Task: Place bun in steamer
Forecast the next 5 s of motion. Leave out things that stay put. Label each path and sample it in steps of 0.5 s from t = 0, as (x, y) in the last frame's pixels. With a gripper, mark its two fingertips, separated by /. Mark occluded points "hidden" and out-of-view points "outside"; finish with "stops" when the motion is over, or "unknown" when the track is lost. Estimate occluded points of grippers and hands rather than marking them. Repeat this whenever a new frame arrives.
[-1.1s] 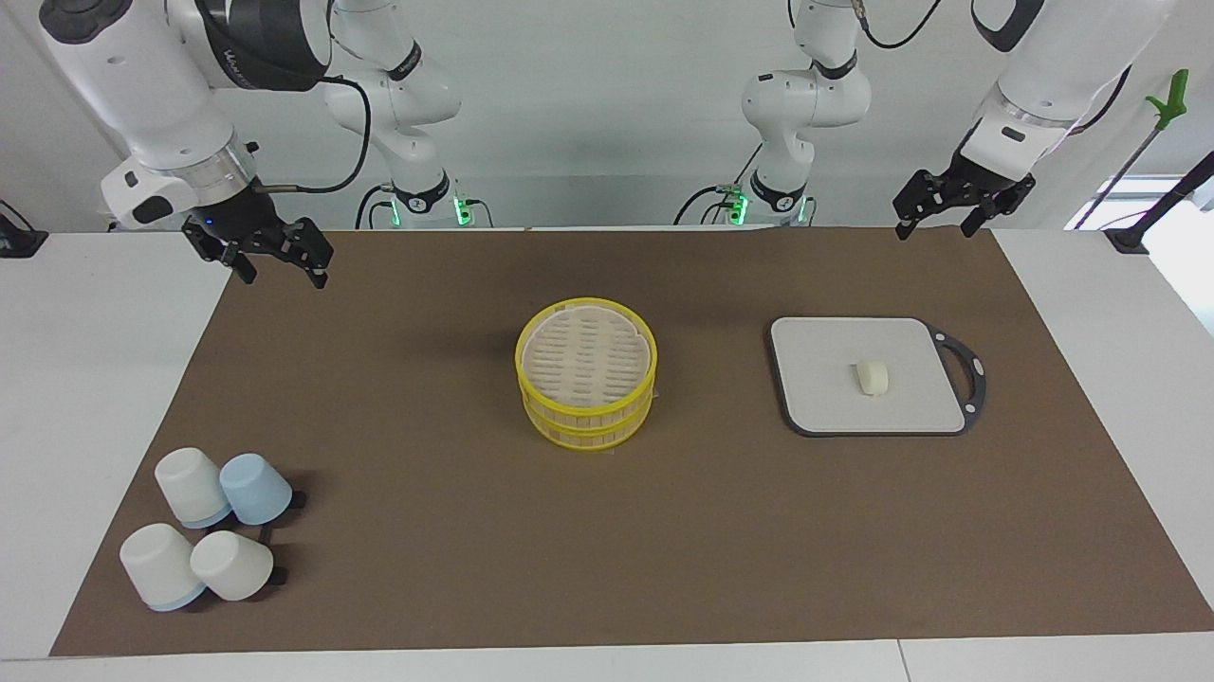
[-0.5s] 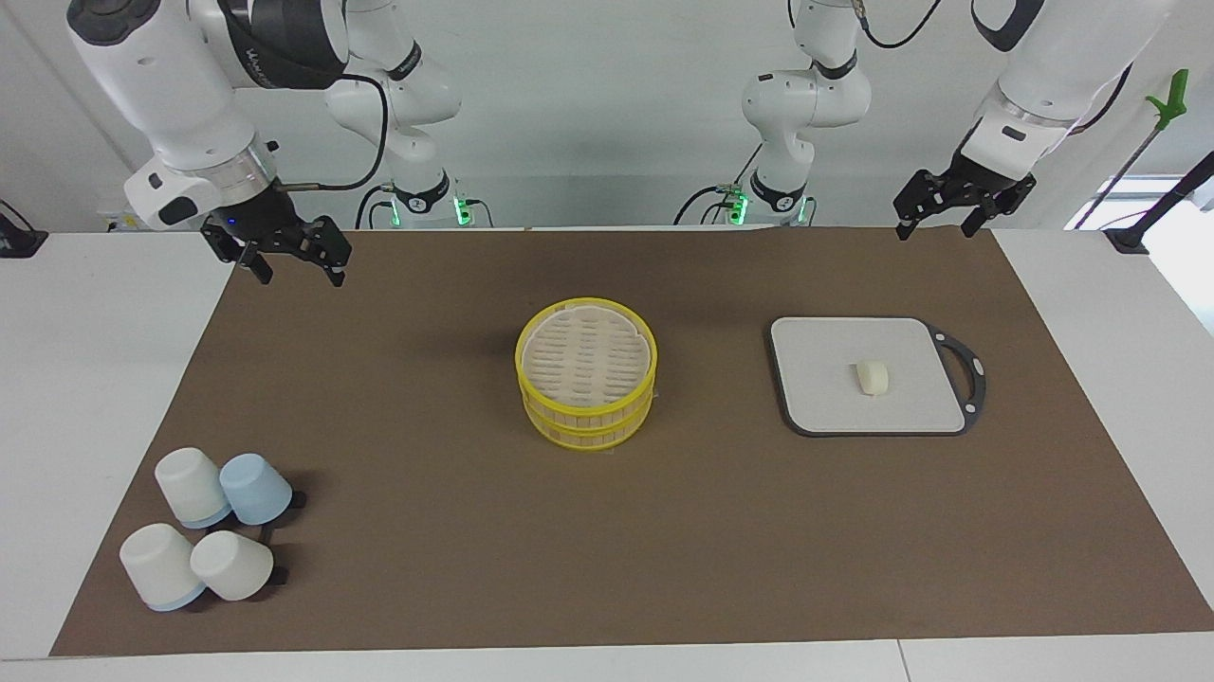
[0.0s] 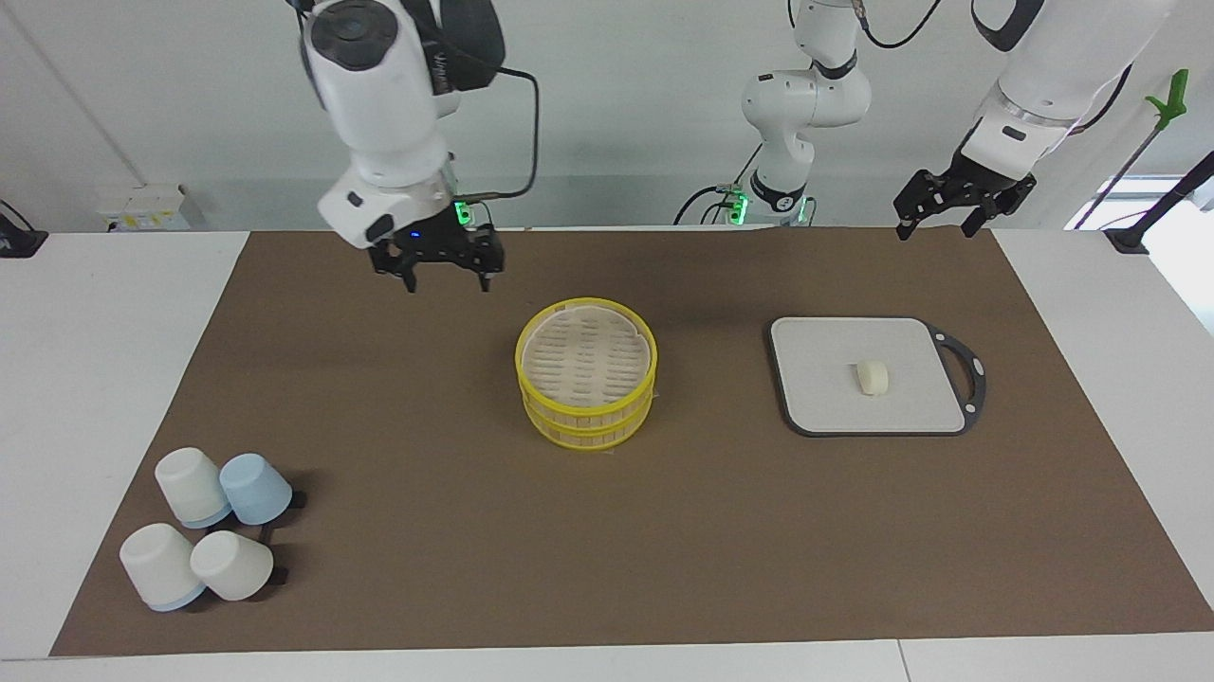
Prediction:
yellow-rimmed steamer lid: (586, 360) (586, 360) (586, 360) (586, 360) (587, 360) (542, 363) (451, 368) (357, 377) (352, 382) (391, 381) (499, 366)
small white bun: (871, 377) (871, 377) (871, 377) (872, 378) (876, 381) (854, 373) (780, 359) (657, 364) (608, 381) stops
robot's left gripper: (906, 235)/(966, 232) (896, 288)/(951, 284) (860, 360)/(908, 357) (851, 375)/(895, 372) (866, 378)/(875, 378) (873, 374)/(881, 373) (782, 357)/(792, 355) (629, 359)/(642, 356) (594, 387)/(612, 383) (611, 377)/(660, 361) (801, 316)/(855, 301)
robot's right gripper: (419, 289)/(486, 289) (588, 333)/(648, 336) (640, 354)/(695, 355) (634, 353)/(682, 354) (640, 355)/(665, 356) (645, 354)/(649, 355) (514, 359)/(520, 359) (434, 360)/(440, 359) (424, 360)/(430, 359) (449, 361)/(455, 360) (589, 342)/(594, 342)

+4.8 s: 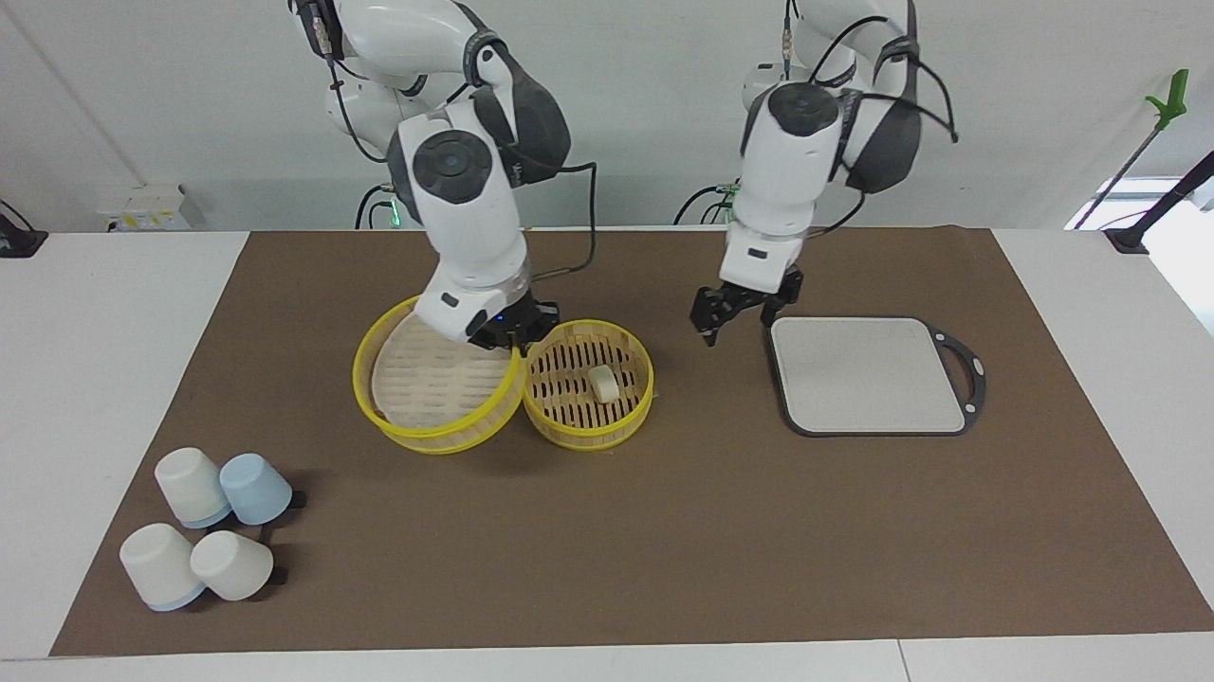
yellow-rimmed steamer lid: (440, 371) (569, 361) (590, 358) stops
robot's left gripper: (711, 343)/(763, 326) (877, 293)/(933, 281) (891, 253)/(949, 244) (888, 254)/(946, 246) (881, 272)/(938, 264) stops
robot's right gripper: (515, 354)/(521, 354) (641, 352)/(646, 352) (651, 356)/(656, 356) (648, 355)/(653, 354) (643, 354)/(654, 354) (607, 355)/(659, 353) (415, 352)/(480, 352) (318, 277)/(385, 277) (319, 266)/(382, 266) (301, 268)/(366, 268) (297, 276)/(365, 275)

